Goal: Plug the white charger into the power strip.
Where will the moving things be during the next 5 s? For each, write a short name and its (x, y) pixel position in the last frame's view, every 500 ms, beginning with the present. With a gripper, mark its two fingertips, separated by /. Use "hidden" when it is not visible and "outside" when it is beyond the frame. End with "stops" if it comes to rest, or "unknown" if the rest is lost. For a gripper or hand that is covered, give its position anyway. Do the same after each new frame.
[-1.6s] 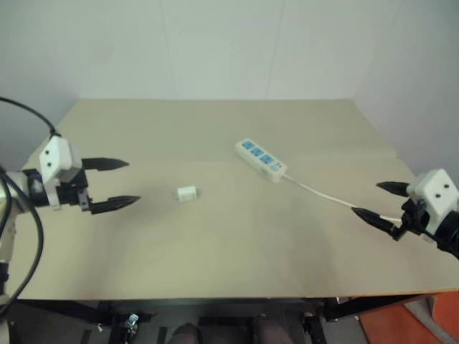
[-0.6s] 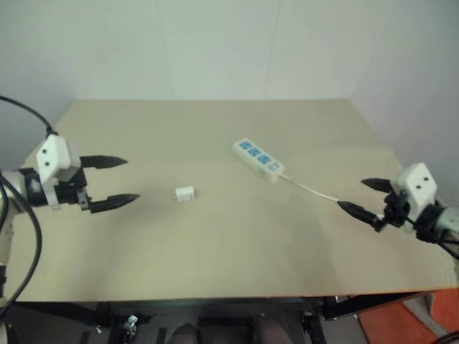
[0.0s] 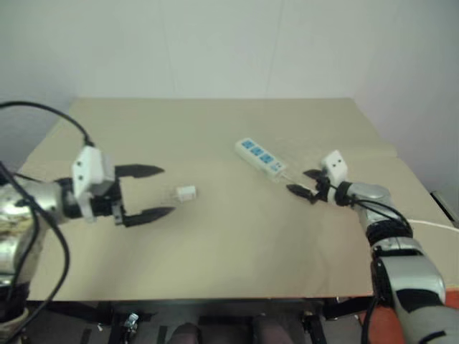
white power strip with blue sockets: (261, 160) (260, 161) (259, 161) (266, 173) (277, 187) (278, 188) (278, 188) (278, 188) (273, 199) (265, 218) (257, 236)
left gripper: (165, 171)/(176, 208) (181, 175)/(189, 213) (197, 179)/(203, 218) (209, 185)/(213, 222) (216, 186)/(218, 223) (216, 187)/(219, 224) (216, 189)/(219, 226) (214, 190)/(217, 227) (211, 184)/(214, 220) (207, 173)/(210, 209) (203, 163)/(206, 197)
right gripper: (303, 173)/(286, 186) (299, 179)/(288, 188) (295, 185)/(289, 190) (302, 204)/(299, 207) (324, 212)/(313, 220) (322, 196)/(301, 210) (305, 188)/(282, 199) (300, 194)/(278, 204) (297, 201)/(280, 216) (292, 211)/(284, 235) (288, 221)/(288, 253)

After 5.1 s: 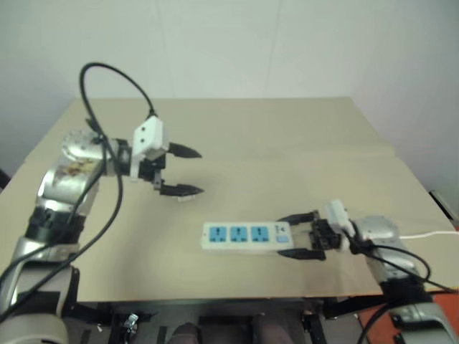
white power strip with blue sockets: (247, 236) (226, 229) (213, 223) (213, 220) (213, 220) (213, 220) (213, 220) (212, 220) (212, 222) stops
white charger: (186, 193) (182, 194) (179, 194) (178, 194) (178, 194) (178, 195) (194, 187) (216, 183) (223, 192) (221, 205) (220, 215)
left gripper: (202, 156)/(204, 191) (197, 164)/(195, 192) (192, 173)/(190, 196) (190, 179)/(190, 201) (188, 182)/(188, 204) (187, 188)/(188, 204) (202, 179)/(204, 191) (222, 171)/(224, 184) (228, 179)/(230, 191) (226, 192)/(228, 203) (225, 202)/(227, 213)
right gripper: (276, 221)/(277, 252) (254, 214)/(253, 242) (240, 208)/(238, 235) (240, 207)/(237, 233) (240, 207)/(237, 233) (240, 207)/(237, 233) (240, 206)/(237, 232) (239, 208)/(235, 234) (239, 209)/(235, 236) stops

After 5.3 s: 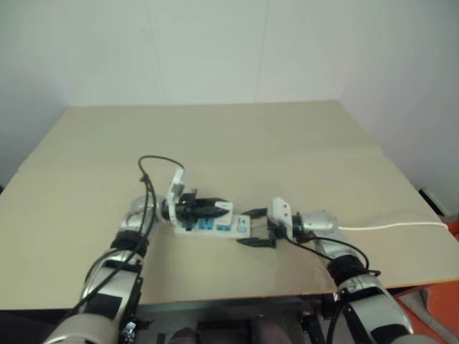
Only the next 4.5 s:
white charger: (223, 214) (226, 218) (226, 221) (224, 224) (224, 226) (225, 227) (226, 227) (228, 225) stops
left gripper: (228, 201)/(229, 211) (230, 206)/(232, 216) (230, 209)/(232, 220) (228, 213)/(231, 225) (226, 213)/(227, 230) (223, 211)/(222, 236) (213, 208)/(211, 238) (195, 202)/(192, 238) (178, 207)/(179, 243) (164, 211)/(169, 247)
right gripper: (241, 214)/(237, 241) (241, 214)/(237, 242) (240, 216)/(236, 242) (241, 218)/(237, 244) (242, 218)/(238, 245) (243, 219)/(238, 246) (245, 220)/(240, 247) (256, 218)/(252, 250) (282, 217)/(280, 250) (304, 217)/(302, 252)

